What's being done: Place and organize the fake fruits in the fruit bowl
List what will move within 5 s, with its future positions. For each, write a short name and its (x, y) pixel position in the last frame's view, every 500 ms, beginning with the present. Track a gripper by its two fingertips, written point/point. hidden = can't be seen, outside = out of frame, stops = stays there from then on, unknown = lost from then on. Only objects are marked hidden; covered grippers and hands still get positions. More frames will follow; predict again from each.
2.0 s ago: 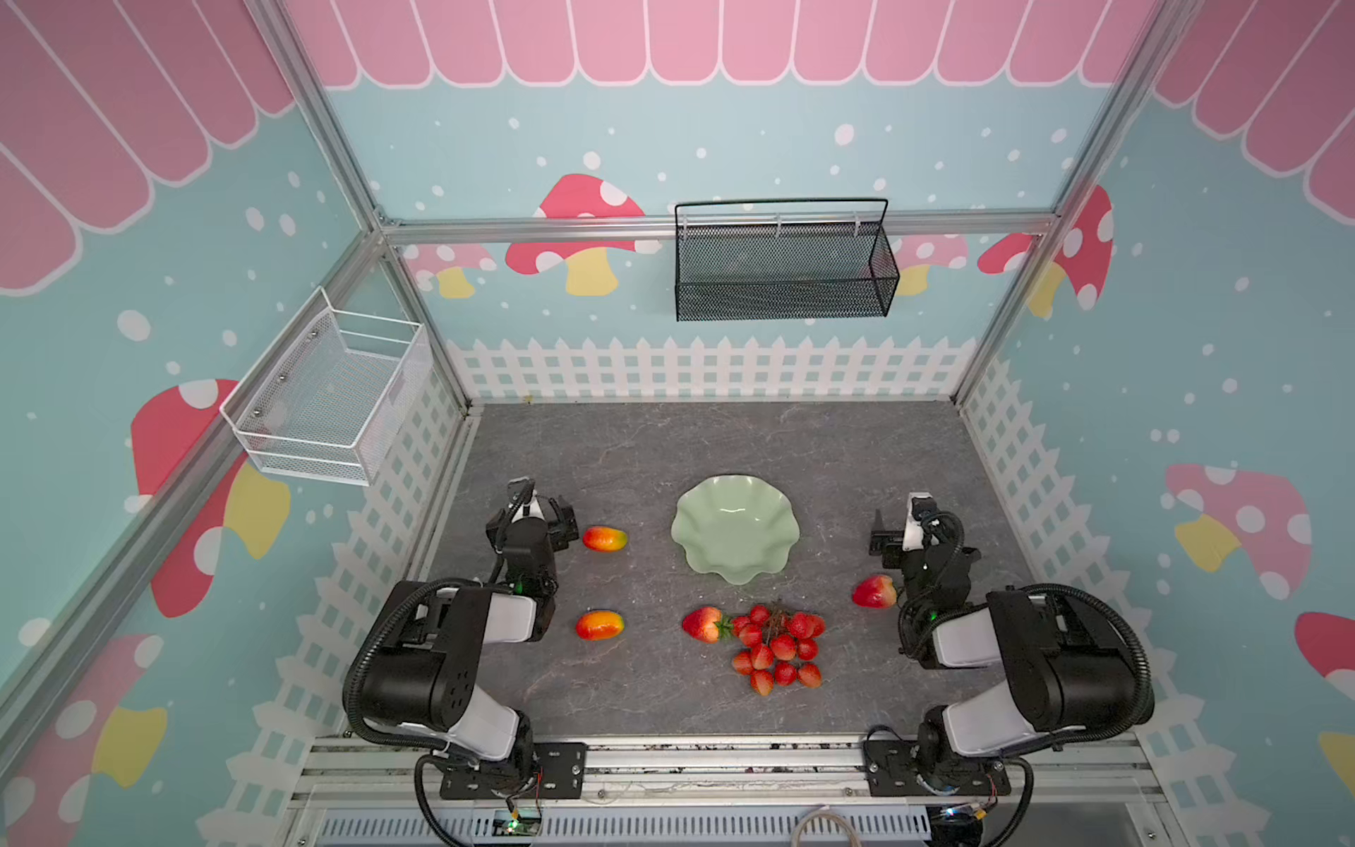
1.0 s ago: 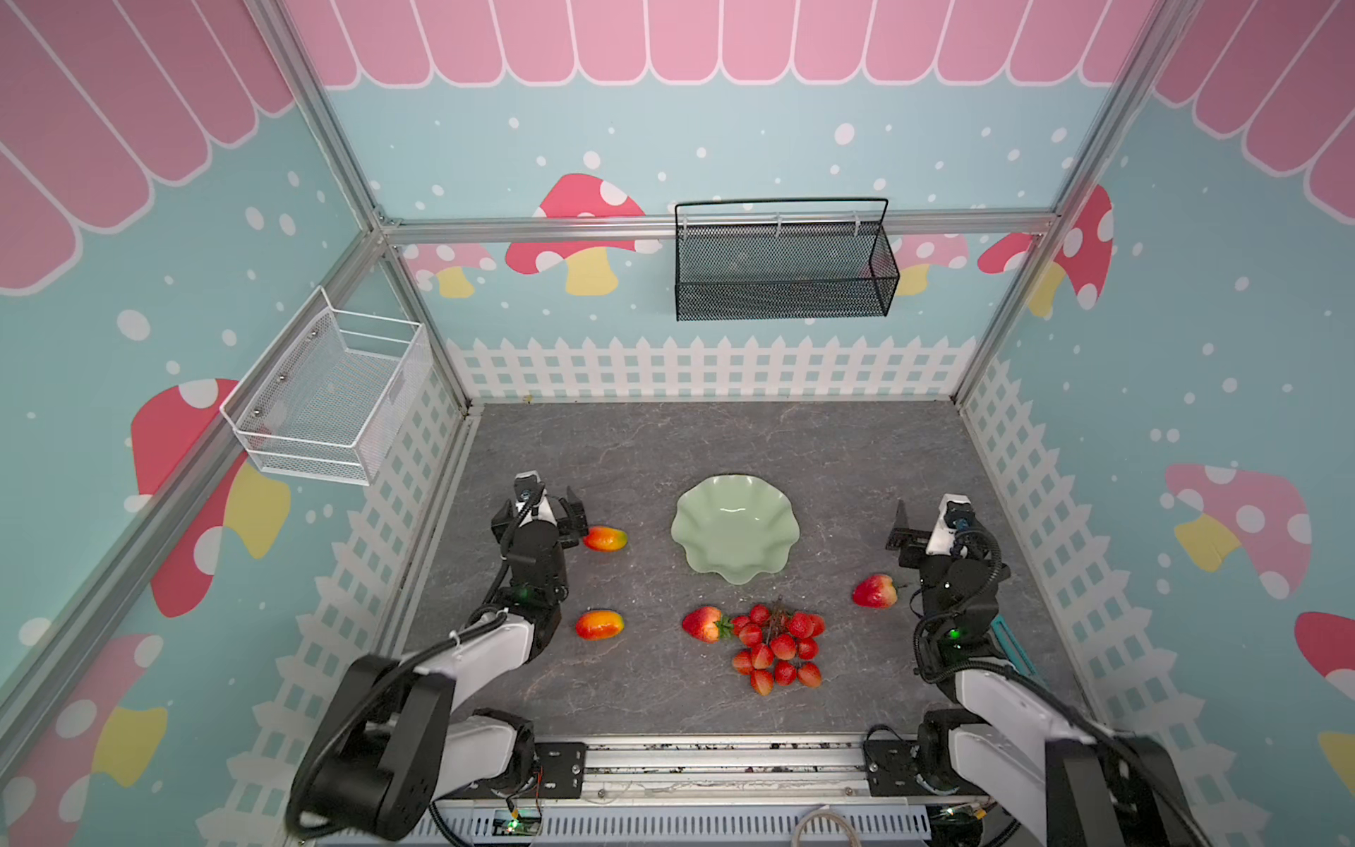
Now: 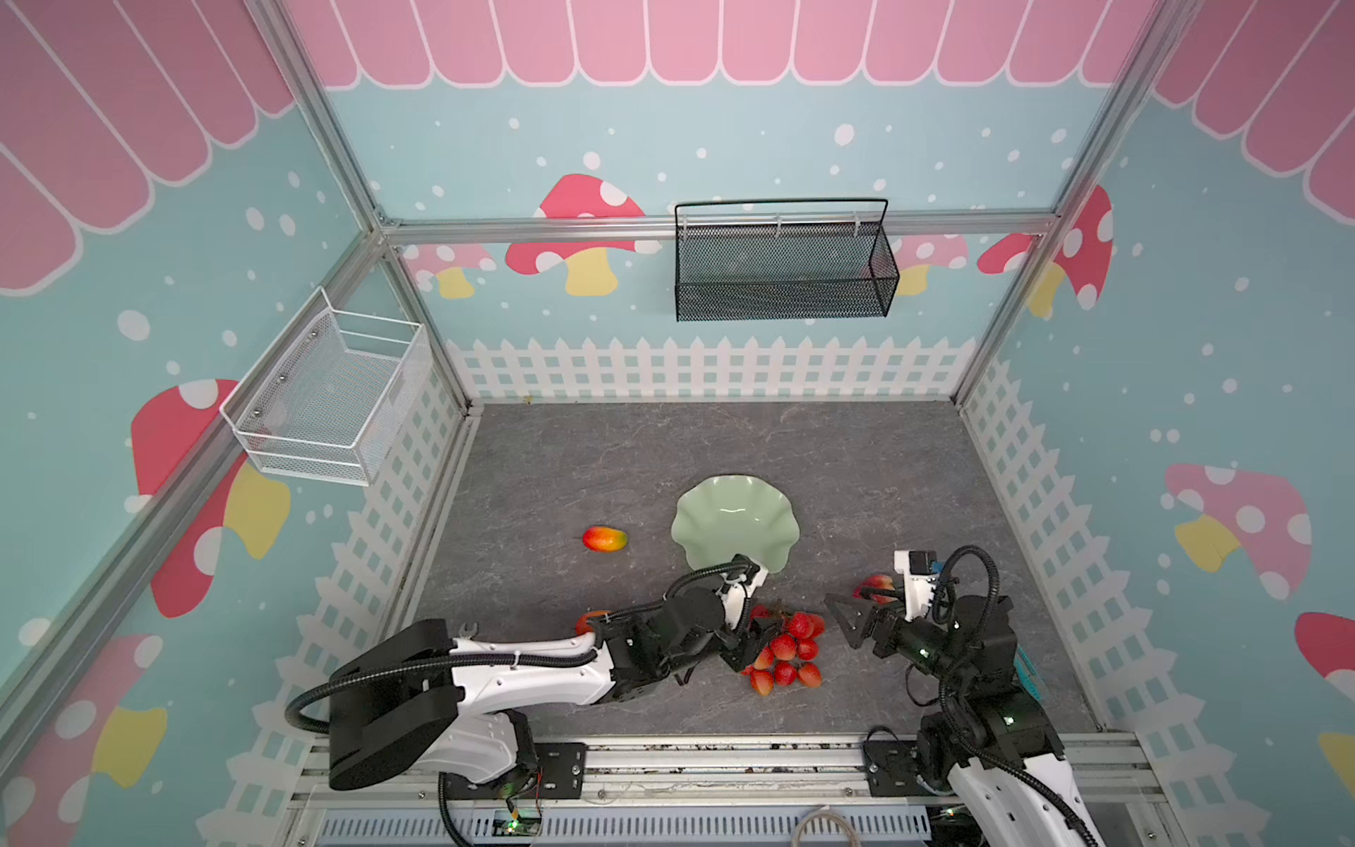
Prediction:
bunch of small red fruits: (777, 646) (779, 646) (800, 646) (788, 584) (744, 512) (736, 533) stops
red-yellow strawberry: hidden hidden hidden (707, 625) (707, 625) (707, 625) (707, 625) (707, 625) (707, 625) hidden (730, 589)
robot's left gripper: (759, 603)/(780, 623) (784, 598)/(799, 611) (803, 612)/(803, 612) (790, 540)/(791, 540) (735, 478)/(735, 478) (726, 487)/(740, 491) (682, 505)/(721, 524) (675, 610)/(714, 643) (682, 605)/(720, 639) (699, 613)/(725, 640) (714, 611)/(734, 633)
robot's right gripper: (827, 596)/(857, 594) (824, 602)/(852, 598) (825, 602)/(852, 597) (830, 596)/(855, 587) (825, 588)/(848, 579) (821, 581)/(844, 573) (795, 598)/(819, 587) (765, 634)/(788, 616) stops

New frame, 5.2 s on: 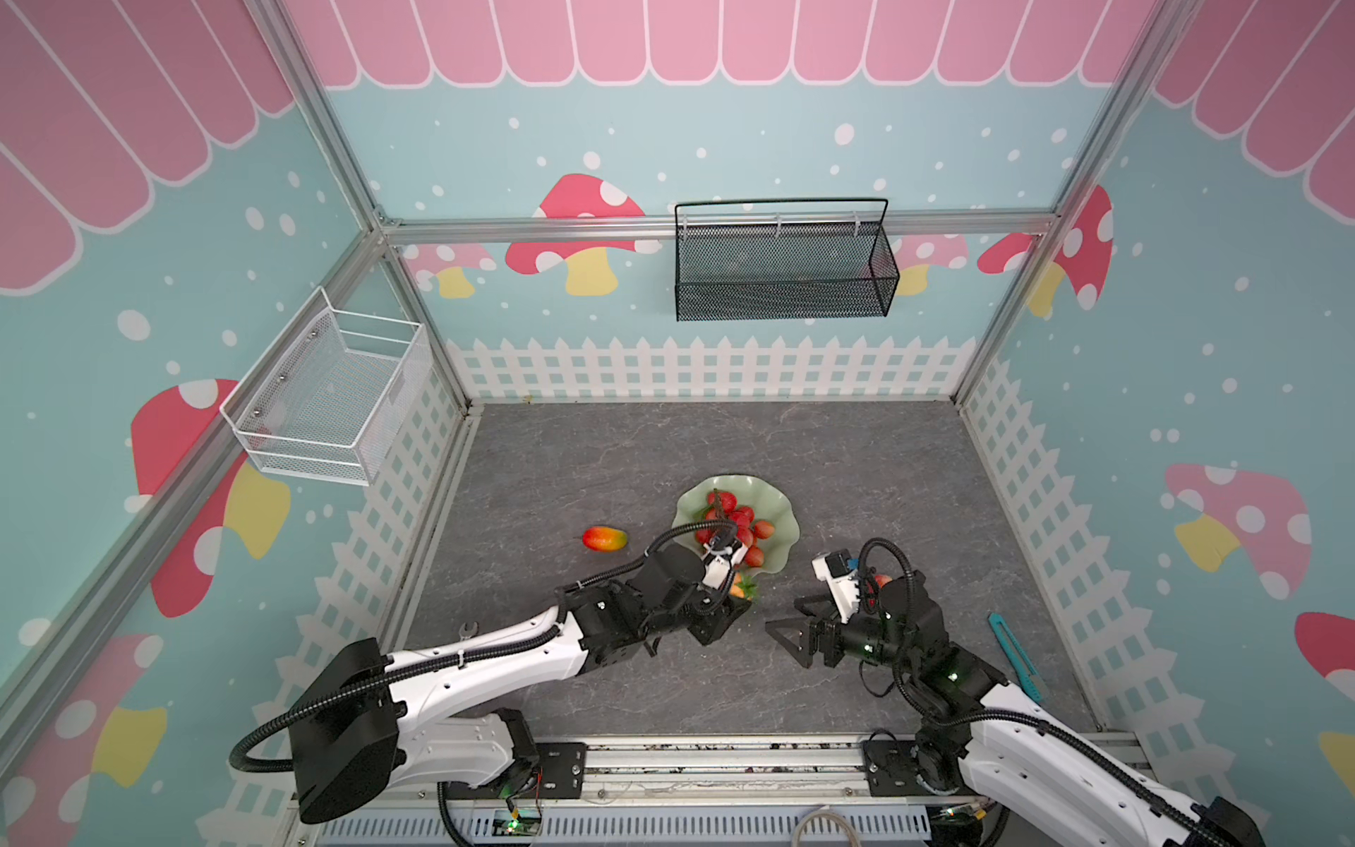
red-yellow strawberry: (730, 589) (769, 493) hidden (771, 506) stops
red strawberry: (877, 591) hidden hidden (877, 591) hidden hidden (874, 593) (873, 583) (820, 540) (789, 535) (775, 537)
robot's left gripper: (724, 581)/(745, 602) (764, 484)/(788, 497) (757, 491)/(779, 503) (753, 488)/(785, 503) (765, 525)/(795, 554) (753, 606)/(784, 661) (736, 609)/(769, 663) (730, 608)/(765, 660) (678, 572)/(725, 603) (660, 570)/(708, 595) (654, 572)/(703, 596)
robot's right gripper: (767, 626)/(793, 609) (773, 589)/(803, 578) (790, 556)/(823, 548) (817, 554)/(853, 564) (861, 569)/(899, 606) (867, 579)/(901, 623) (867, 577)/(898, 619) (870, 577)/(885, 597) (813, 537)/(832, 548) (773, 520)/(794, 528) (764, 533)/(788, 541)

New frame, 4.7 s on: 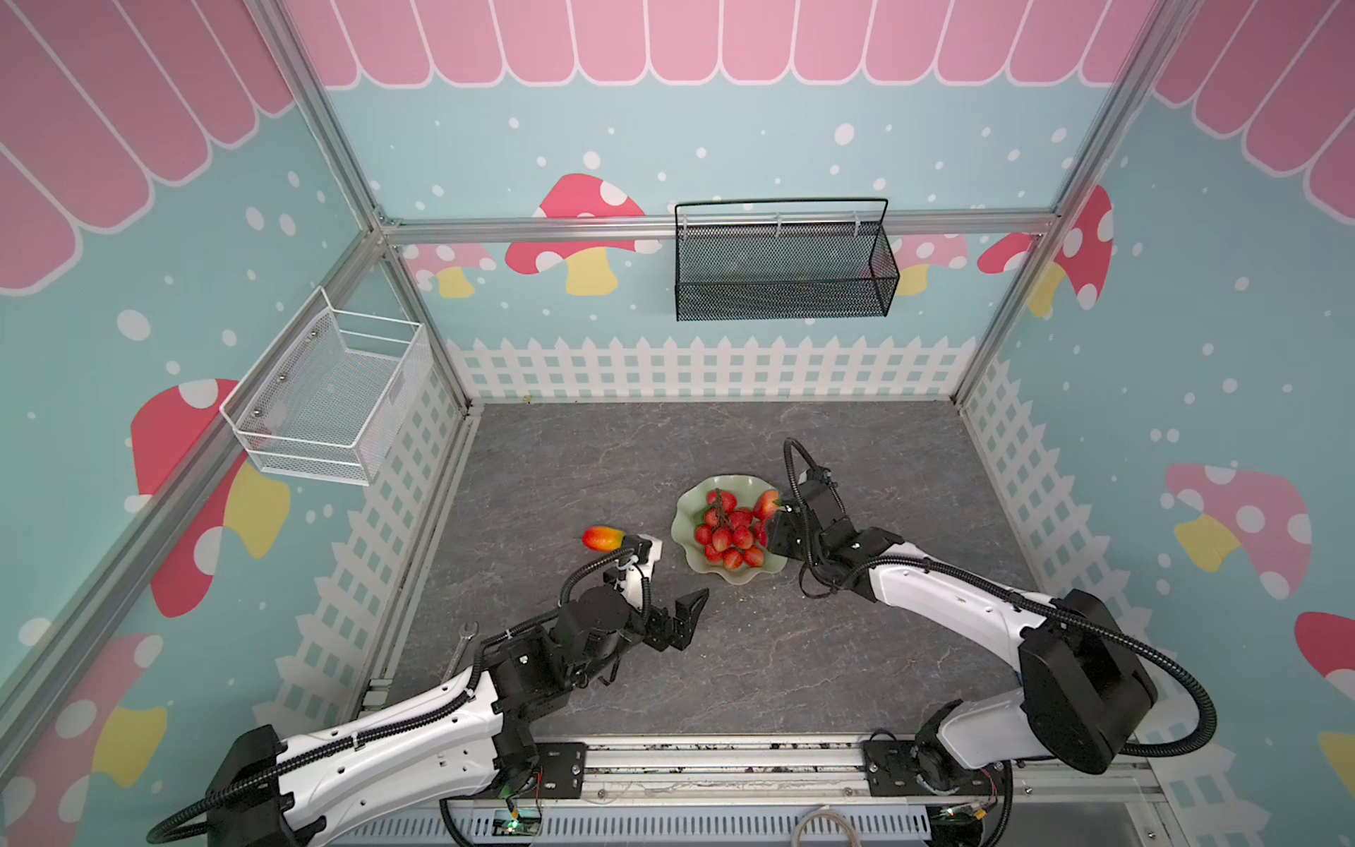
red-orange mango: hidden hidden hidden hidden (599, 625) hidden (608, 623) (632, 608) hidden hidden hidden
robot's left gripper: (656, 569)/(705, 593) (653, 573)/(701, 597) (603, 576)/(657, 582) (578, 620)/(617, 602) (594, 636)/(623, 614) (588, 639)/(620, 615) (599, 614)/(618, 604) (604, 605)/(635, 594) (619, 600)/(651, 588) (641, 592)/(660, 584) (686, 543)/(706, 541)
robot's right gripper: (769, 525)/(790, 533) (758, 532)/(786, 540) (752, 521)/(789, 528) (682, 656)/(701, 620) (667, 681)/(679, 634) (668, 694)/(670, 640) (692, 657)/(699, 610) (715, 632)/(727, 586) (713, 642)/(721, 596) (718, 629)/(729, 584) (752, 578)/(777, 549)

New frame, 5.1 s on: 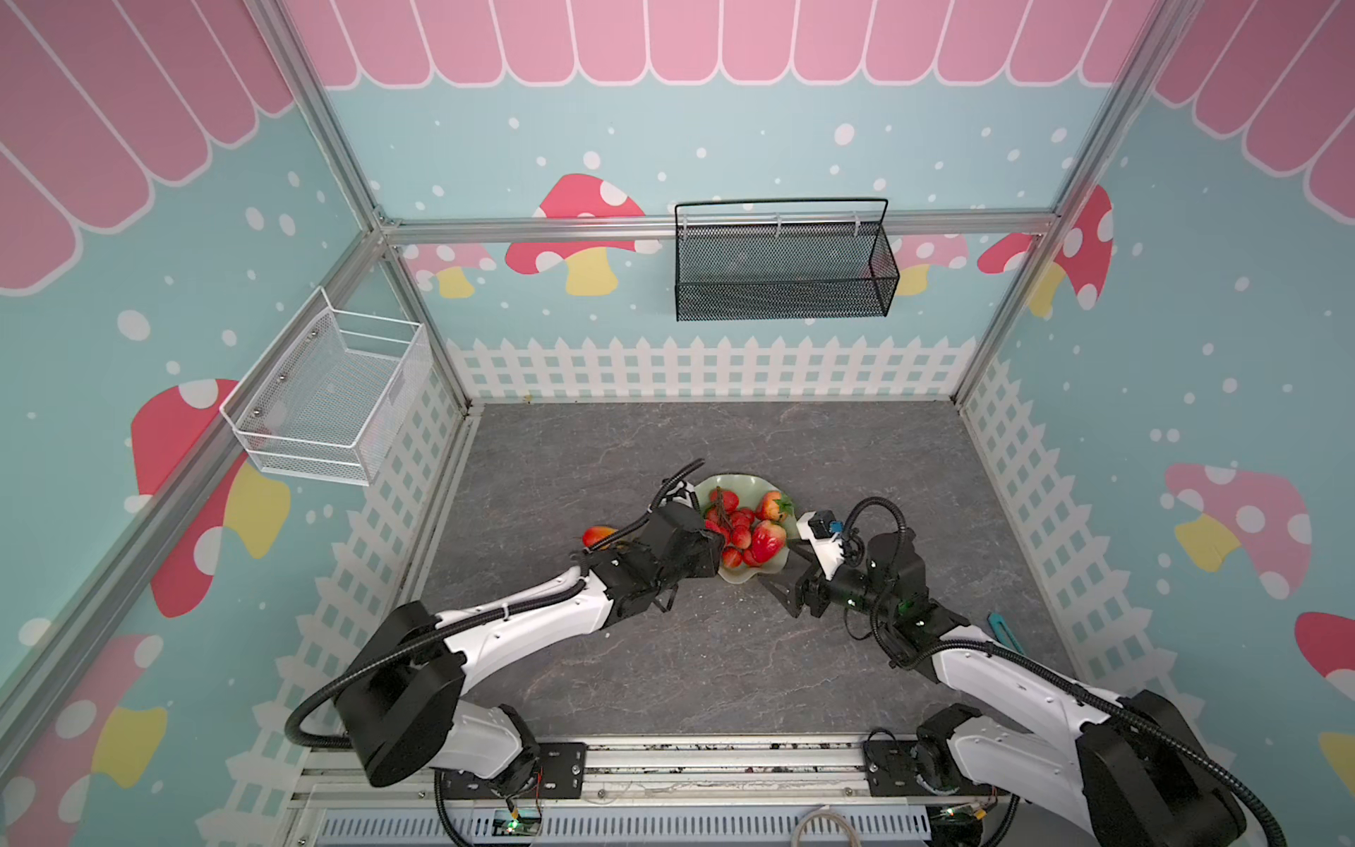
red-orange mango: (603, 538) (603, 538) (603, 538) hidden hidden hidden hidden hidden hidden hidden (694, 527)
robot's left gripper: (700, 541)/(720, 540) (723, 543)/(748, 546) (703, 526)/(740, 530) (605, 541)/(639, 521) (601, 549)/(624, 521) (602, 550)/(619, 527) (599, 541)/(609, 527) (653, 509)/(669, 502) (693, 510)/(714, 508) (688, 514)/(714, 513) (667, 503)/(704, 501)
robot's right gripper: (760, 575)/(785, 548) (766, 566)/(793, 541) (761, 578)/(783, 548) (728, 628)/(739, 583) (724, 630)/(735, 585) (724, 630)/(735, 584) (723, 630)/(734, 585) (741, 592)/(760, 555) (744, 587)/(764, 552) (744, 587)/(764, 552) (769, 568)/(798, 537)

